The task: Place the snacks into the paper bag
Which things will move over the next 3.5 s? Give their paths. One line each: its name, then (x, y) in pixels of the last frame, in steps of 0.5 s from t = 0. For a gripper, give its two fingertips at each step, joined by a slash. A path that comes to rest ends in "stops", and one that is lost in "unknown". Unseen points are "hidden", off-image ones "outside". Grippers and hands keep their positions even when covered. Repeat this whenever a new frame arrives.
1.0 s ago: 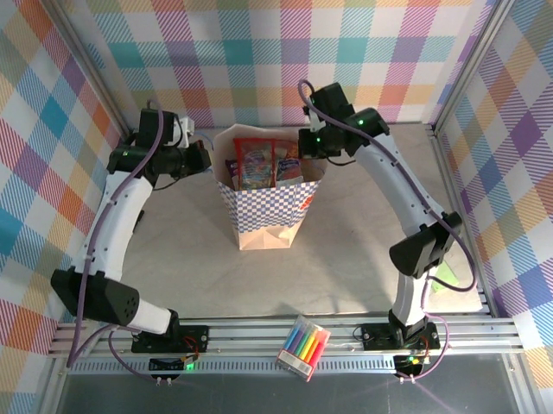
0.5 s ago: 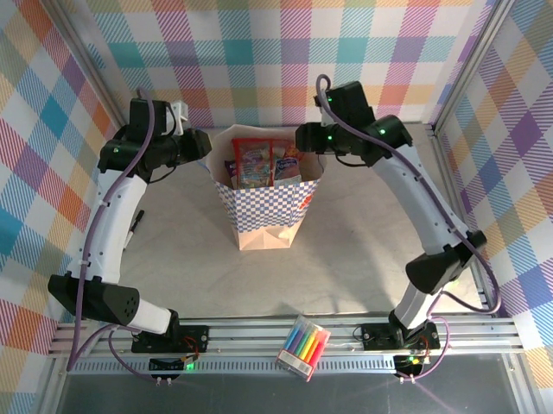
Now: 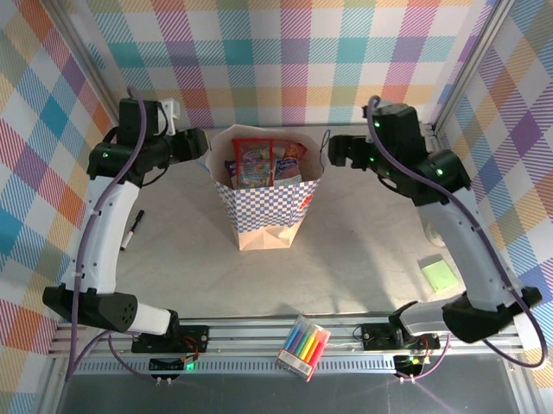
robot's left gripper: (182, 145)/(201, 141) (148, 158)/(169, 151) (141, 167)/(160, 156) (153, 189)/(180, 177) (163, 201)/(190, 193) (173, 208)/(201, 204) stops
robot's right gripper: (337, 144)/(376, 143) (372, 152)/(410, 156) (378, 166)/(413, 172) (372, 193)/(403, 197) (366, 197)/(396, 199) (362, 201)/(391, 199) stops

